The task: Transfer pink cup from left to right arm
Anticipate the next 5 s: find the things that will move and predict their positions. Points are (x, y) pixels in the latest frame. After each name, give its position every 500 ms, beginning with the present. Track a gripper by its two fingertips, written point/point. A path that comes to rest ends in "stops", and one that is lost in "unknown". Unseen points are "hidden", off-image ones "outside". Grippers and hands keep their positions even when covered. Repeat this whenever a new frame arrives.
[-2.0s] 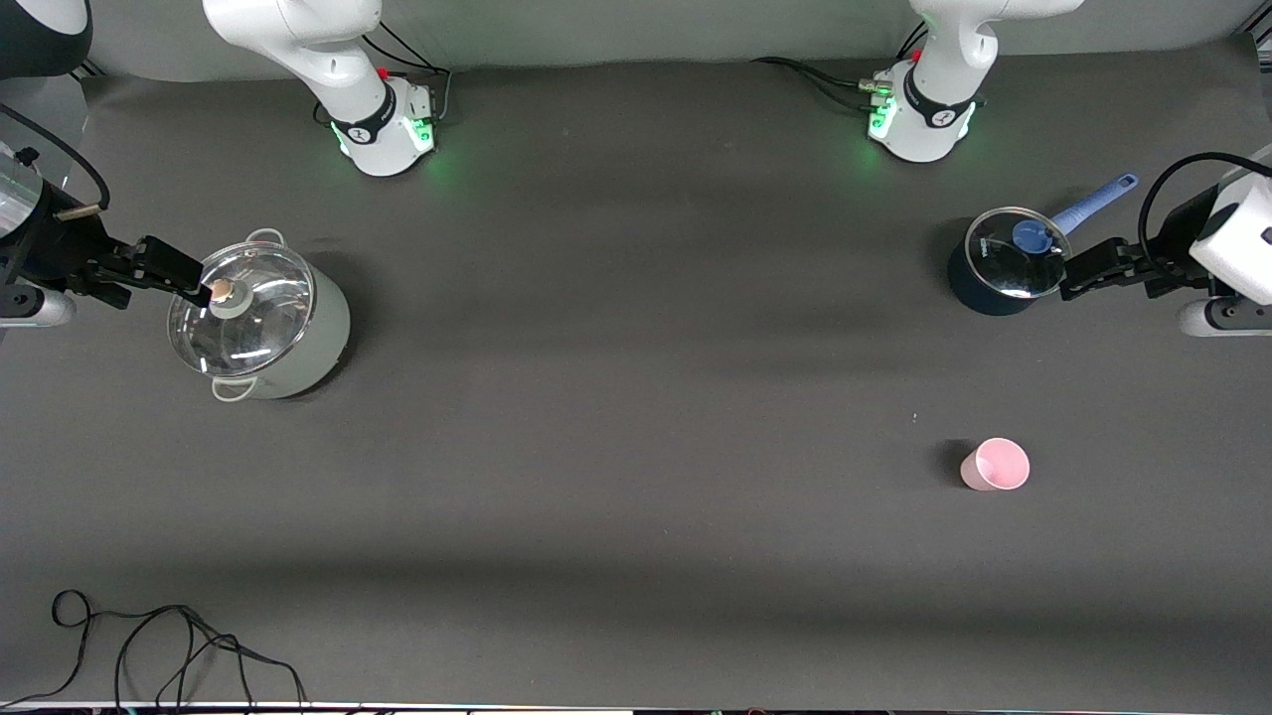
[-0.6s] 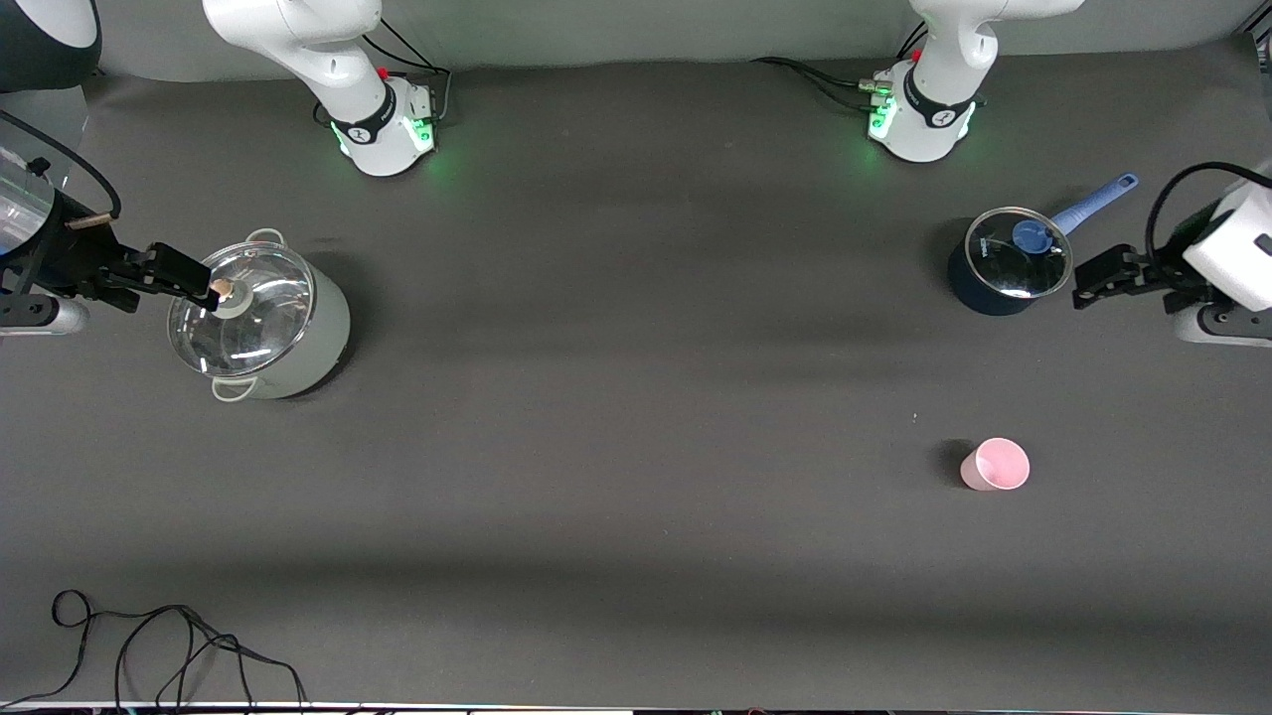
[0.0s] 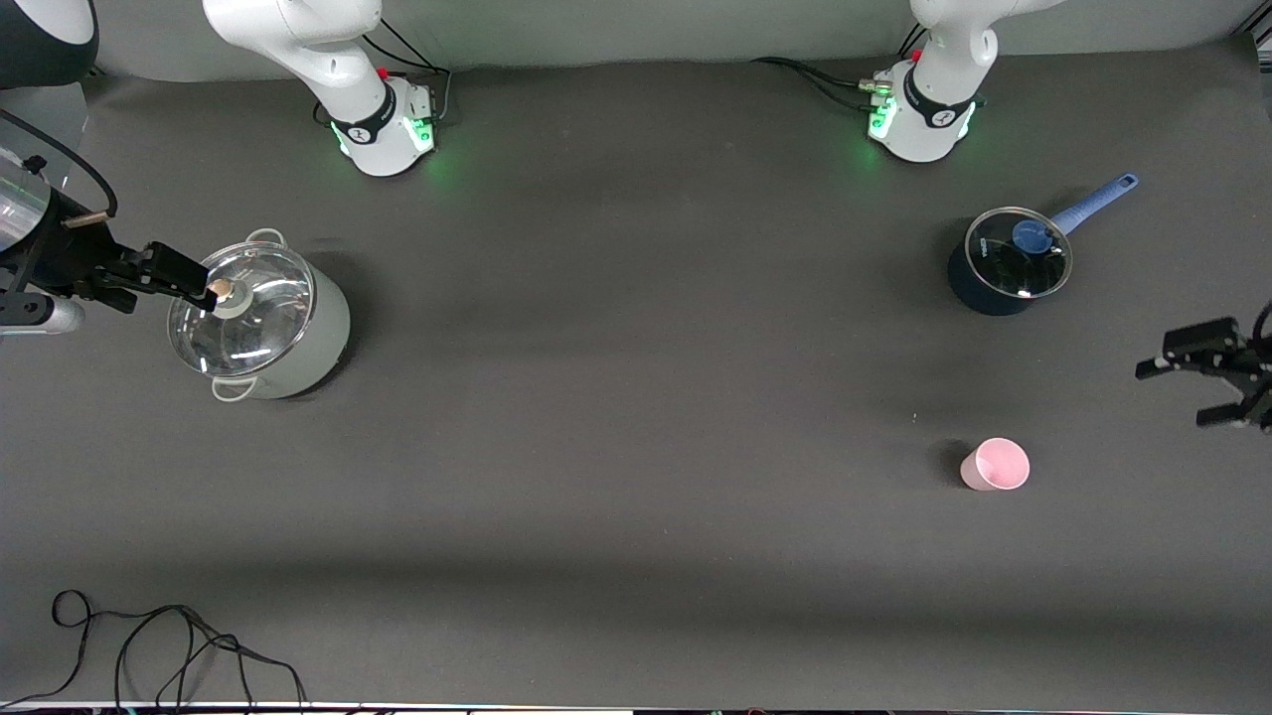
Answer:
pink cup: (996, 465) (996, 465) (996, 465) (996, 465) (996, 465) (996, 465) (995, 464) (987, 462) (981, 471) (901, 491) (755, 431)
robot's left gripper: (1138, 376)/(1194, 420) (1126, 412)/(1156, 466) (1074, 411)/(1098, 464) (1031, 407)/(1059, 457) (1007, 416)/(1034, 467) (992, 423)/(1019, 473) (971, 437)/(1000, 486) (967, 454)/(987, 486) (962, 459)/(983, 492) (892, 489)/(916, 524) (736, 420)/(760, 458)

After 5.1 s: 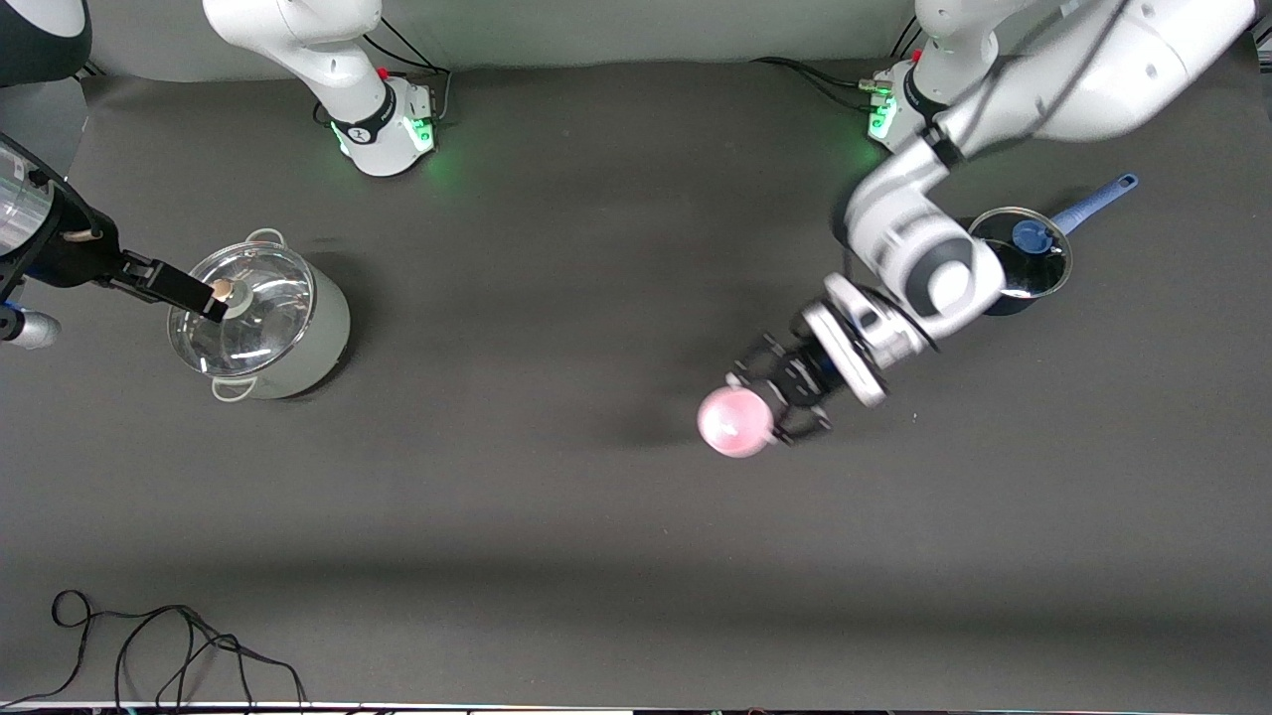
pink cup: (735, 421) (641, 335) (614, 313) (614, 314) (616, 317) (616, 317) (614, 316) (611, 316) (587, 317) (492, 324) (332, 326)
robot's left gripper: (718, 404)/(742, 443) (634, 317)/(657, 357) (612, 297)/(637, 337) (614, 300)/(639, 340) (615, 301)/(640, 341) (615, 300)/(640, 340) (614, 300)/(640, 340) (612, 297)/(637, 337) (614, 294)/(651, 349) (629, 308)/(672, 366) (694, 372)/(738, 423)
robot's right gripper: (160, 295)/(220, 314) (214, 269)/(240, 315) (370, 246)/(386, 314) (506, 229)/(523, 300) (568, 226)/(599, 289) (582, 238)/(617, 298) (597, 264)/(616, 299) (604, 287)/(605, 290) (585, 300)/(586, 303) (482, 306)/(484, 309) (297, 311)/(301, 313)

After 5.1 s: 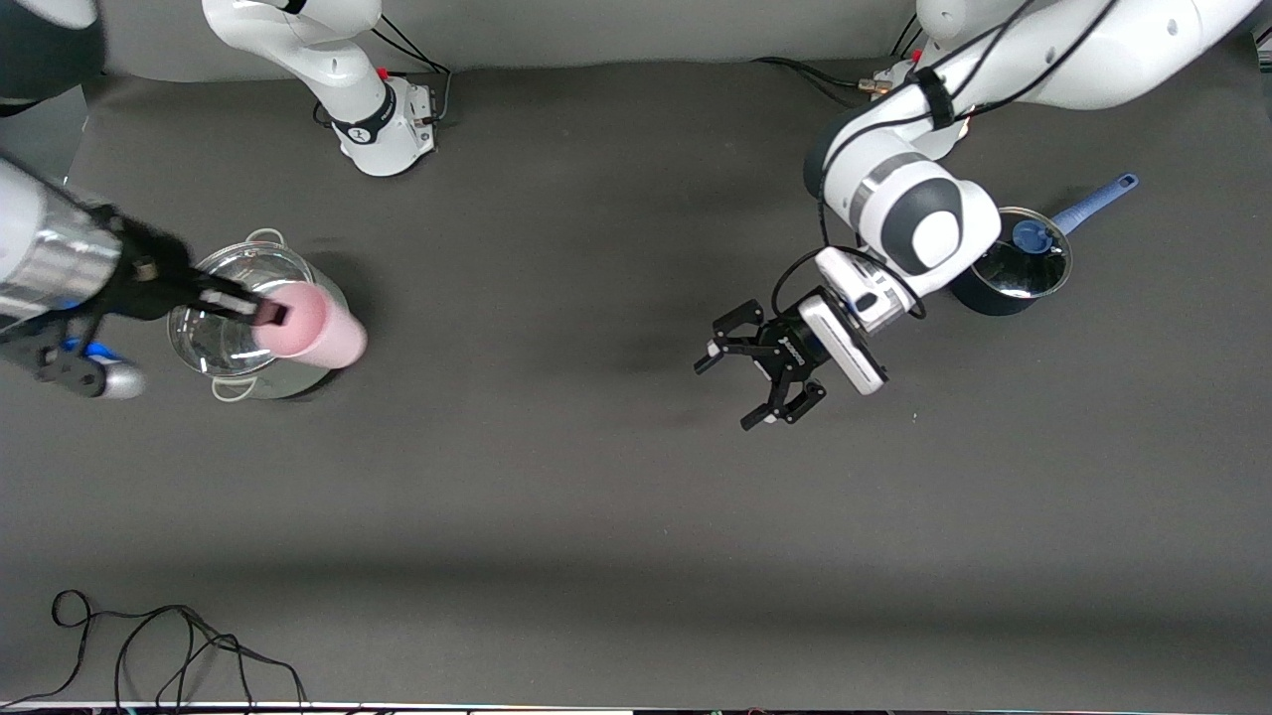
pink cup: (310, 326) (234, 380) (261, 407) (310, 429) (350, 447) stops
robot's left gripper: (697, 374)/(741, 425) (689, 366)/(731, 417) (680, 347)/(724, 384) (678, 339)/(721, 361) (678, 340)/(721, 360) (706, 365)/(751, 381) (712, 381)/(763, 396) (726, 394)/(778, 407) (785, 435)/(834, 439) (809, 448)/(854, 447) (805, 462)/(839, 466)
robot's right gripper: (277, 315)/(280, 316) (190, 370)/(194, 371) (240, 436)/(243, 436) (304, 443)/(307, 443) (329, 445)/(332, 445) (334, 443)/(343, 444) (288, 430)/(332, 430) (169, 364)/(227, 359) (71, 289)/(146, 284) (80, 289)/(155, 284) (83, 289)/(157, 284)

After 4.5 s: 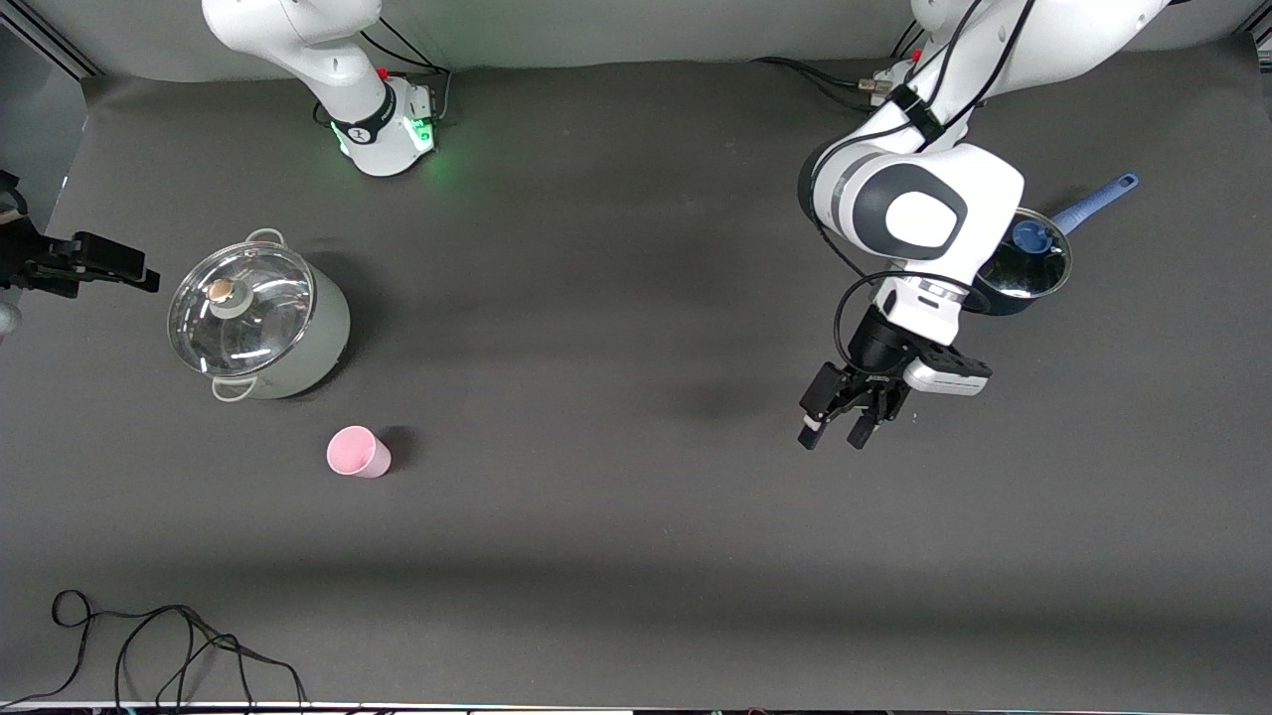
robot's left gripper: (808, 447)/(853, 447) (803, 461)/(838, 465) (816, 480)/(829, 477) (850, 495)/(848, 484) (865, 490)/(858, 477) (884, 432)/(913, 421) (986, 352)/(1052, 348) (1030, 319)/(1104, 318) (1047, 309)/(1124, 312) (1048, 313)/(1129, 318) (1052, 309)/(1134, 314)
robot's right gripper: (80, 289)/(154, 284) (83, 289)/(157, 284) (93, 289)/(170, 281) (90, 288)/(168, 279) (96, 287)/(175, 277) (104, 293)/(184, 282) stops

